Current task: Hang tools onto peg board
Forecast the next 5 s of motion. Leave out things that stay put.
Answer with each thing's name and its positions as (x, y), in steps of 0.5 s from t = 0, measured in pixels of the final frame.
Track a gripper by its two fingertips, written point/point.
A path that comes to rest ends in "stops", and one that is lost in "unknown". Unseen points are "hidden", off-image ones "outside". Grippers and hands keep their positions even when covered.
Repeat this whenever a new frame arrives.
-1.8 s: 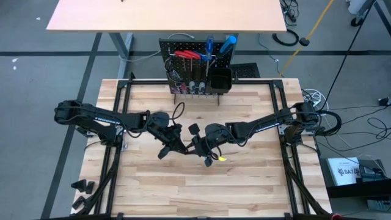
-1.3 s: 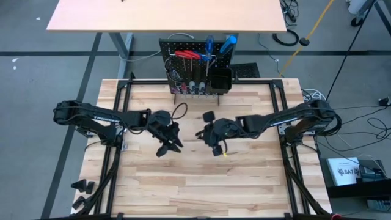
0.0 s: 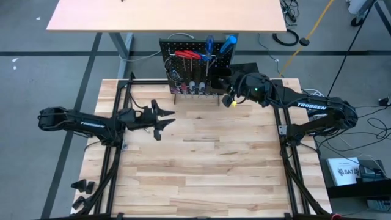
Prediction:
silver bolt: (146, 130) hidden hidden hidden hidden hidden hidden hidden hidden hidden (174, 133)
robot's left gripper: (175, 113)/(176, 119) (171, 117)/(171, 124) (158, 130)/(159, 135) (154, 124)/(158, 128) (141, 128)/(146, 130) (141, 128)/(147, 129) (142, 127)/(148, 128) (143, 128)/(148, 130) (146, 130)/(148, 131) (147, 130)/(149, 130) (166, 133)/(166, 134)
robot's right gripper: (219, 81)/(222, 78) (218, 84)/(222, 77) (212, 127)/(212, 120) (207, 132)/(206, 124) stops

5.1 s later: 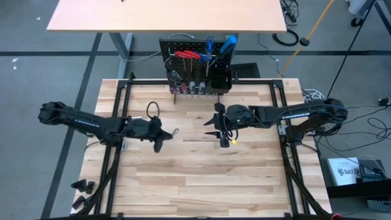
silver bolt: (174, 133) (184, 135) (188, 135) (189, 134) (190, 132) (209, 99) (222, 76) (222, 75) hidden (223, 85) (223, 85)
robot's left gripper: (172, 136)/(172, 137) (182, 137)/(182, 139) (187, 136)/(187, 138) (188, 135)/(188, 137) (188, 134)/(188, 137) (174, 115)/(178, 119) (170, 112)/(174, 116) (170, 113)/(174, 117) (172, 115)/(175, 119) (160, 115)/(164, 117) (159, 116)/(161, 117)
robot's right gripper: (205, 133)/(204, 126) (192, 142)/(190, 131) (190, 141)/(188, 129) (187, 141)/(185, 131) (187, 135)/(186, 132) (212, 90)/(213, 88) (221, 73)/(223, 71) (217, 75)/(222, 70) (215, 80)/(222, 72) (209, 126)/(209, 115) (204, 138)/(204, 128)

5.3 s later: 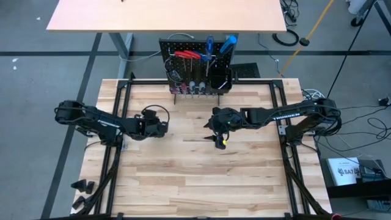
silver bolt: hidden hidden hidden hidden hidden hidden hidden (183, 133) (186, 129) (190, 128) (195, 129)
robot's left gripper: (157, 117)/(158, 117) (154, 118)/(159, 119) (153, 120)/(159, 122) (154, 119)/(161, 121) (155, 121)/(160, 122) (157, 121)/(160, 122) (185, 132)/(185, 135) (185, 130)/(183, 133) (189, 129)/(187, 132) (191, 129)/(190, 132) (198, 130)/(197, 133)
robot's right gripper: (204, 138)/(204, 128) (204, 138)/(204, 128) (204, 138)/(204, 128) (204, 138)/(204, 128) (204, 138)/(204, 128) (204, 138)/(204, 128) (201, 145)/(199, 134) (195, 150)/(192, 138) (192, 142)/(191, 130) (191, 138)/(191, 126) (191, 138)/(191, 126)

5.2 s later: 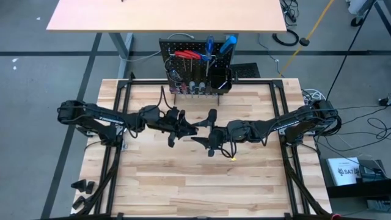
silver bolt: (197, 130) (196, 129) (198, 126) (205, 109) (213, 92) (218, 81) (221, 79) (225, 79) stops
robot's left gripper: (198, 129)/(197, 132) (197, 129)/(196, 132) (197, 127)/(196, 132) (190, 123)/(189, 128) (180, 109)/(182, 114) (174, 108)/(177, 114) (170, 109)/(173, 115) (165, 121)/(168, 127) (140, 115)/(145, 117) (136, 116)/(141, 118) (140, 119)/(145, 120)
robot's right gripper: (191, 137)/(191, 125) (191, 132)/(192, 126) (192, 131)/(192, 128) (200, 115)/(201, 113) (216, 85)/(217, 83) (215, 80)/(217, 78) (214, 81)/(219, 75) (207, 102)/(209, 93) (201, 130)/(199, 120) stops

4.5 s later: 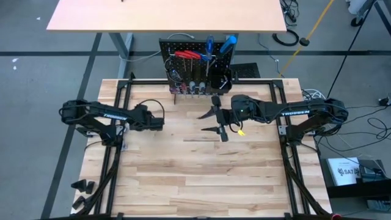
silver bolt: hidden hidden hidden hidden hidden hidden hidden (135, 118) hidden (185, 137) (184, 139)
robot's left gripper: (136, 116)/(141, 118) (140, 119)/(145, 120) (165, 120)/(169, 122) (159, 115)/(163, 118) (161, 112)/(163, 117) (160, 112)/(161, 117) (156, 112)/(156, 117) (155, 118)/(155, 123) (160, 125)/(160, 126) (176, 131)/(175, 133) (187, 131)/(186, 133)

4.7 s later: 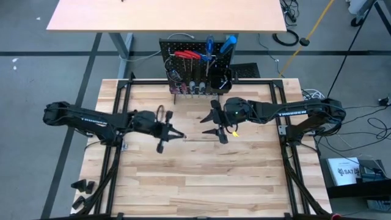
silver bolt: (185, 137) (183, 140) (182, 142) (184, 143) (185, 143) (191, 143) (192, 143) (197, 136) (214, 105) (222, 80) (221, 75)
robot's left gripper: (183, 134)/(183, 136) (186, 133)/(186, 135) (185, 139)/(184, 140) (186, 140)/(186, 142) (186, 141)/(186, 143) (195, 141)/(194, 143) (195, 141)/(194, 143) (197, 133)/(196, 138) (184, 111)/(185, 118) (179, 108)/(180, 115) (179, 109)/(180, 116)
robot's right gripper: (202, 132)/(200, 123) (195, 136)/(193, 127) (195, 151)/(192, 141) (197, 162)/(193, 151) (192, 153)/(191, 141) (190, 150)/(189, 139) (190, 147)/(190, 142) (191, 141)/(191, 138) (217, 96)/(219, 94) (217, 79)/(219, 77) (217, 74)/(220, 71)

